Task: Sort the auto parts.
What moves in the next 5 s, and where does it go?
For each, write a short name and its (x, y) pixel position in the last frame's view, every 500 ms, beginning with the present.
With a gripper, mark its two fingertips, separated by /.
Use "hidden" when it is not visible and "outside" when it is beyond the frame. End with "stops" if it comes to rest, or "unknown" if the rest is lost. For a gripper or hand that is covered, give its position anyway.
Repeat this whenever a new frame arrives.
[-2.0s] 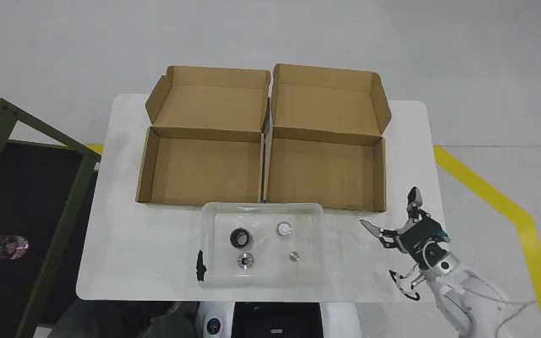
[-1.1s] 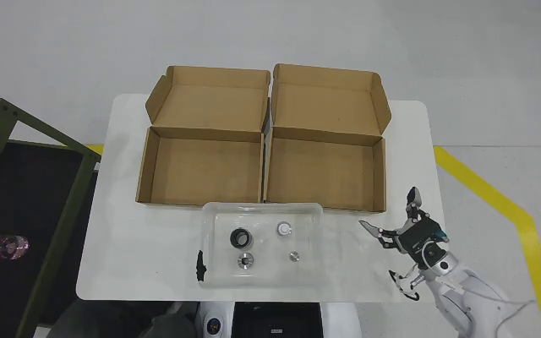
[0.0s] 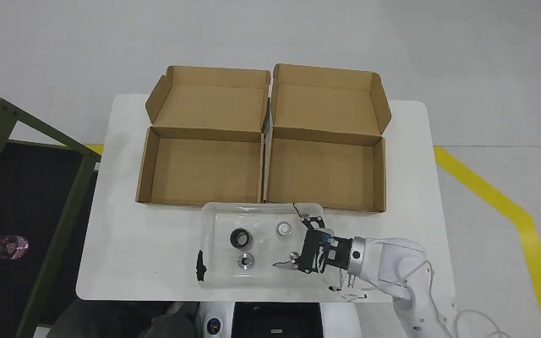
small white bottle: (284, 230) (284, 230) (281, 230) (279, 231) (267, 216) (255, 201) (274, 174) (281, 167) (289, 159) (296, 151) (292, 150)
robot's right gripper: (274, 269)/(289, 207) (271, 275)/(280, 213) (274, 262)/(283, 214) (269, 239)/(271, 224) (248, 236)/(252, 217) (244, 211)/(252, 191) (262, 183)/(273, 163) (271, 174)/(280, 157) (281, 166)/(288, 152) (289, 154)/(296, 142) (286, 152)/(293, 141)

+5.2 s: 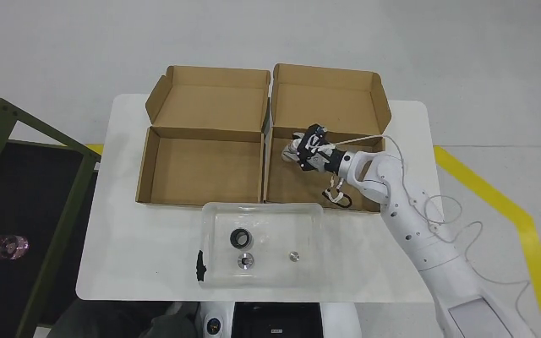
small silver nut: (294, 256) (294, 256) (294, 256) (294, 256) hidden hidden hidden hidden (293, 256) (284, 247) (278, 230)
robot's right gripper: (283, 154)/(292, 139) (277, 170)/(300, 121) (274, 213)/(285, 151) (273, 259)/(276, 194) (284, 272)/(282, 210) (293, 277)/(287, 219) (298, 273)/(288, 221) (292, 264)/(287, 238) (290, 264)/(288, 255) (283, 259)/(281, 250) (275, 237)/(275, 227)

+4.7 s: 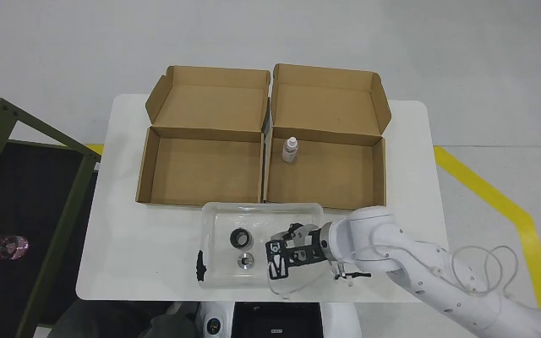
small silver nut: (279, 242) (278, 221) (286, 196) (301, 177) hidden hidden hidden (306, 168) stops
robot's right gripper: (277, 251)/(276, 242) (276, 228)/(277, 218) (283, 202)/(285, 192) (295, 181)/(298, 173) (298, 173)/(301, 165) (296, 177)/(306, 154) (291, 187)/(311, 136) (264, 215)/(280, 155) (243, 251)/(251, 187) (234, 273)/(236, 208) (231, 275)/(231, 220)

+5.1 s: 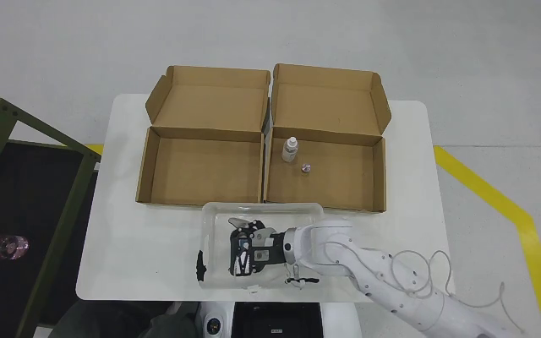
black cylindrical sleeve: (241, 238) (241, 238) (241, 238) (241, 238) (235, 234) (228, 229) (228, 207) (228, 184) (228, 168) (231, 159) (234, 158)
robot's right gripper: (231, 274)/(232, 220) (234, 261)/(238, 213) (235, 256)/(239, 217) (233, 253)/(236, 223) (230, 250)/(233, 225) (221, 243)/(224, 216) (219, 222)/(224, 193) (219, 198)/(225, 170) (219, 181)/(226, 155) (222, 170)/(230, 147) (226, 166)/(233, 145)

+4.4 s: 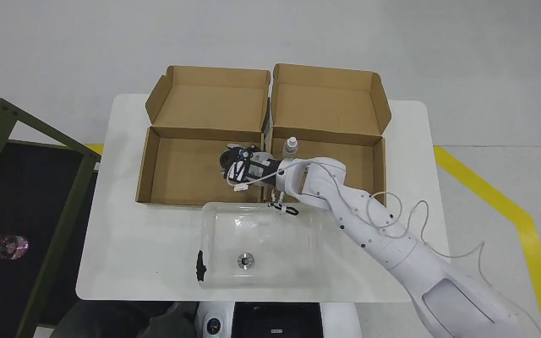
robot's right gripper: (222, 172)/(229, 149) (226, 167)/(232, 145) (224, 172)/(235, 137) (208, 181)/(222, 128) (207, 220)/(215, 158) (217, 261)/(217, 196) (227, 279)/(224, 215) (233, 277)/(230, 223) (239, 282)/(235, 232) (242, 282)/(237, 240) (239, 269)/(237, 253)

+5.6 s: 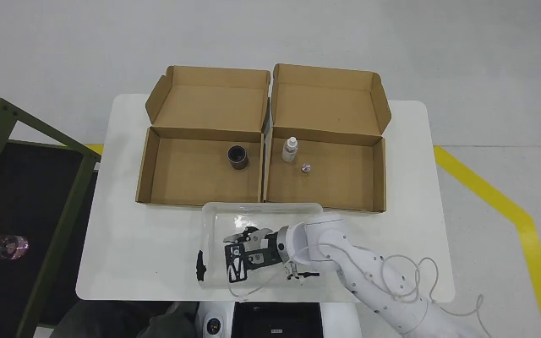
silver metal bushing: (233, 248) (229, 217) hidden hidden hidden hidden hidden hidden hidden (232, 183) (232, 183)
robot's right gripper: (230, 259)/(228, 242) (223, 232)/(222, 214) (217, 200)/(217, 182) (214, 190)/(215, 173) (218, 190)/(218, 174) (223, 191)/(223, 176) (226, 193)/(225, 177) (220, 188)/(220, 165) (212, 184)/(213, 156) (230, 203)/(235, 171) (263, 213)/(274, 182)

